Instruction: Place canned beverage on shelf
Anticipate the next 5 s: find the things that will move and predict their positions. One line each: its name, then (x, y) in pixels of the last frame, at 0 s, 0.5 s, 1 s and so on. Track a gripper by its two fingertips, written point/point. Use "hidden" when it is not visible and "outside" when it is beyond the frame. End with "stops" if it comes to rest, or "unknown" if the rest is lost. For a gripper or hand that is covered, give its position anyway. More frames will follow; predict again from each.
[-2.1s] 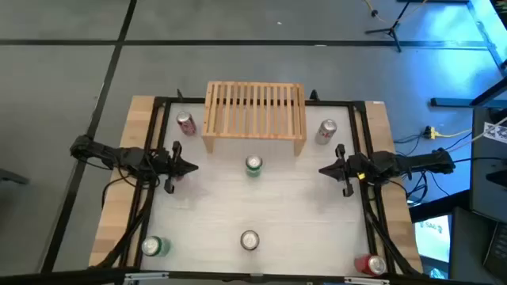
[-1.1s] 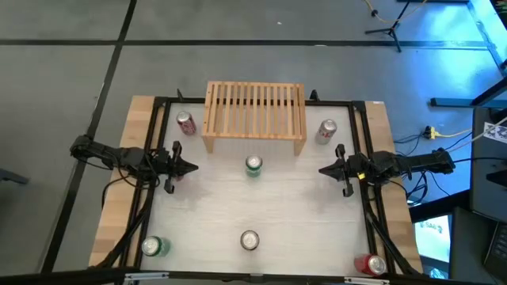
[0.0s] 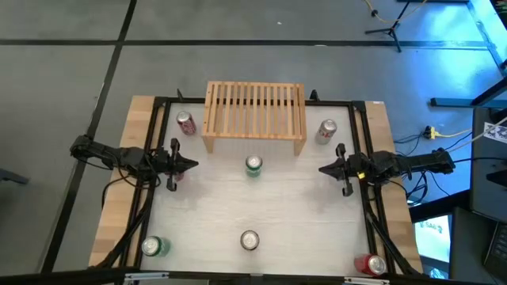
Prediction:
robot's left gripper: (199, 164)/(199, 164) (188, 149)/(188, 149) (177, 110)/(177, 110) (157, 87)/(158, 87) (160, 83)/(160, 83) (184, 89)/(184, 89) (182, 95)/(183, 96) (179, 104)/(189, 110) (179, 112)/(190, 119) stops
robot's right gripper: (319, 170)/(319, 170) (324, 160)/(324, 160) (331, 138)/(331, 138) (334, 136)/(334, 136) (334, 136)/(334, 136) (334, 136)/(334, 136) (332, 138)/(332, 138) stops

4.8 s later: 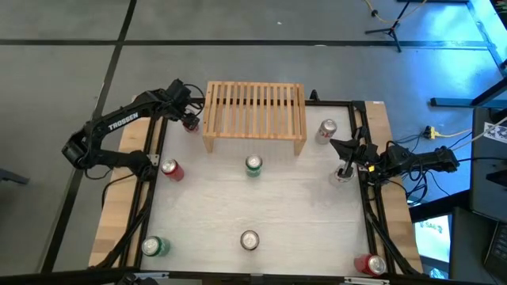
maroon soda can: (190, 122) (190, 122) (189, 121) (188, 120) (188, 119) (189, 117) (186, 106) (194, 99) (204, 96) (212, 95) (215, 96)
robot's left gripper: (180, 114)/(191, 121) (180, 114)/(191, 121) (178, 113)/(191, 122) (177, 110)/(192, 120) (181, 116)/(196, 125) (181, 120)/(191, 127) (175, 109)/(185, 117) (183, 94)/(193, 103) (201, 89)/(210, 97) (209, 90)/(216, 100) (209, 89)/(218, 100)

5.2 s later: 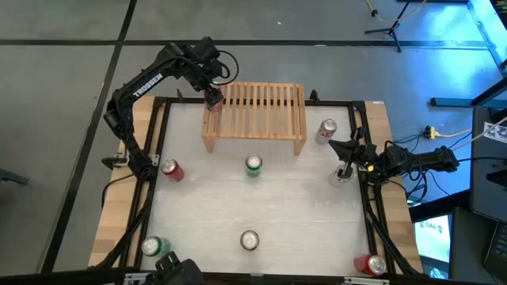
robot's left gripper: (208, 89)/(218, 101) (208, 88)/(219, 102) (217, 79)/(226, 94) (224, 128)/(230, 149) (240, 186)/(245, 208) (232, 220)/(238, 242) (232, 246)/(238, 267) (237, 243)/(245, 262) (231, 229)/(242, 245) (227, 230)/(238, 247) (242, 239)/(250, 257)
robot's right gripper: (329, 142)/(329, 142) (329, 142)/(329, 142) (329, 142)/(329, 142) (329, 147)/(329, 147) (324, 164)/(324, 164) (309, 191)/(309, 191) (287, 220)/(287, 220) (262, 229)/(262, 229) (257, 231)/(257, 231) (260, 234)/(260, 234) (255, 229)/(255, 229)

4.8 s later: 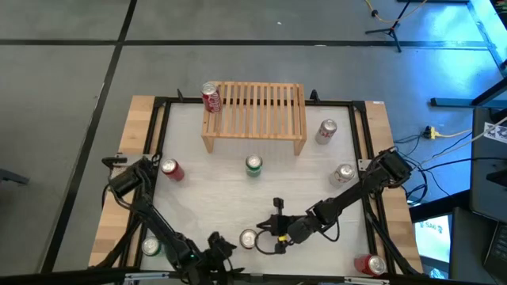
maroon soda can: (249, 239) (249, 237) (247, 231) (249, 229) stops
robot's left gripper: (238, 247)/(245, 268) (238, 228)/(249, 245) (228, 221)/(240, 236) (236, 231)/(242, 254) (252, 222)/(255, 245) (254, 219)/(257, 242) (253, 221)/(257, 245) (230, 217)/(236, 240) (222, 217)/(230, 237) (236, 203)/(244, 222) (239, 219)/(243, 240)
robot's right gripper: (257, 227)/(257, 227) (255, 230)/(255, 230) (259, 235)/(259, 235) (286, 257)/(286, 257) (289, 260)/(289, 260) (289, 260)/(289, 260) (288, 258)/(288, 258) (285, 259)/(285, 259) (267, 251)/(267, 251) (258, 239)/(258, 239) (260, 229)/(260, 229)

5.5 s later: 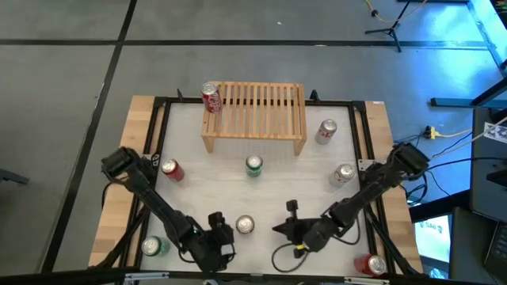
maroon soda can: (245, 225) (245, 225) (245, 224) (246, 223) (244, 216) (229, 180) (212, 132) (212, 120) stops
robot's left gripper: (233, 231)/(236, 253) (243, 220)/(247, 243) (245, 211)/(249, 233) (246, 211)/(250, 233) (247, 212)/(249, 228) (229, 165)/(233, 183) (213, 117)/(217, 133) (214, 108)/(217, 123) (215, 105)/(218, 122) (214, 101)/(218, 120) (218, 94)/(222, 115)
robot's right gripper: (273, 229)/(273, 229) (285, 244)/(285, 244) (286, 244)/(286, 244) (286, 242)/(286, 242) (286, 241)/(286, 241) (282, 233)/(282, 233) (272, 216)/(272, 216) (268, 205)/(268, 205) (266, 200)/(266, 200) stops

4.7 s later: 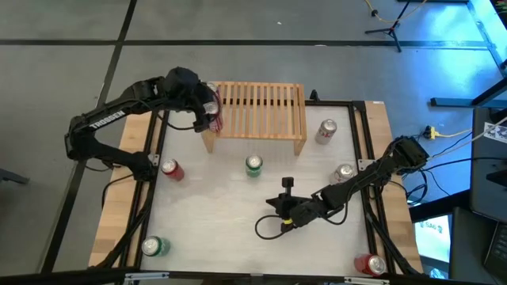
green soda can: (253, 165) (253, 165) (253, 165) (253, 165) (253, 165) (257, 167) (261, 172) (261, 173) (260, 173) (253, 162) (243, 122)
robot's left gripper: (214, 96)/(219, 115) (222, 109)/(225, 130) (222, 153)/(225, 174) (224, 169)/(229, 187) (233, 165)/(238, 182) (247, 163)/(251, 180) (252, 176)/(252, 195) (247, 185)/(248, 203) (245, 188)/(246, 206) (242, 194)/(243, 212) (239, 198)/(241, 216)
robot's right gripper: (266, 200)/(266, 200) (267, 200)/(267, 200) (270, 195)/(270, 195) (265, 186)/(268, 175) (259, 180)/(267, 161) (256, 177)/(264, 158) (255, 179)/(262, 160) (255, 181)/(261, 161) (256, 179)/(261, 163) (248, 175)/(252, 159) (238, 115)/(246, 99)

